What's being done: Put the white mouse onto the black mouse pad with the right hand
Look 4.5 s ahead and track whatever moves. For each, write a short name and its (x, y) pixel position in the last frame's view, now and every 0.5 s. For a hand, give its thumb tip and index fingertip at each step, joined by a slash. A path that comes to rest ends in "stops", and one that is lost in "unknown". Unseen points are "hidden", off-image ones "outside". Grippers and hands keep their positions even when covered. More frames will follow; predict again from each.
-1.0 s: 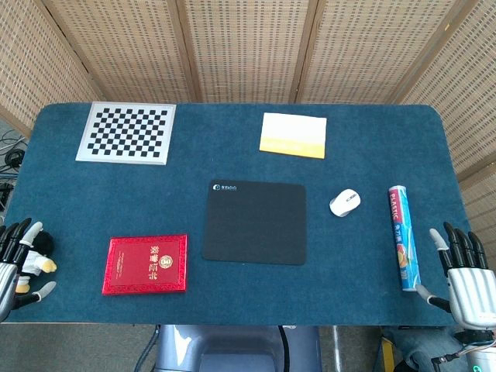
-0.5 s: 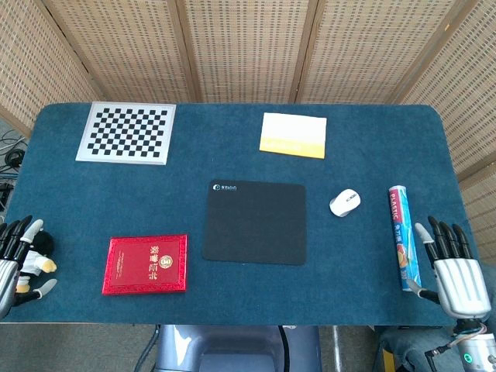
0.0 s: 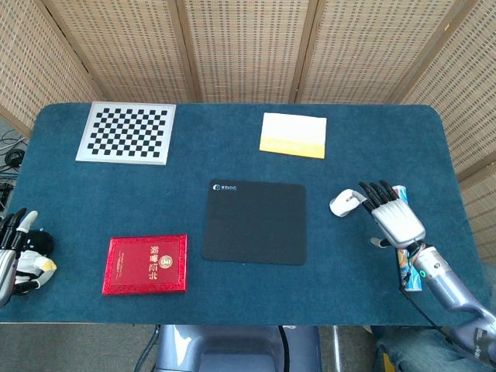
white mouse: (345, 202) (345, 202) (343, 201) (337, 200) (295, 209) (254, 216) (245, 220) stops
left robot hand: (52, 272)/(36, 212) (51, 268)/(36, 208) (52, 264)/(36, 206) (51, 263)/(36, 205) (53, 264)/(39, 206) (53, 265)/(40, 206) (52, 263)/(37, 205) (53, 264)/(40, 205) (58, 265)/(46, 208) (60, 270)/(47, 212)
right robot hand: (372, 240)/(353, 192) (355, 226)/(330, 190) (346, 218)/(321, 190) (344, 213)/(323, 191) (300, 219)/(282, 204) (256, 230)/(241, 226) (246, 233)/(229, 227) (253, 229)/(229, 214) (363, 215)/(340, 174) (402, 268)/(412, 215)

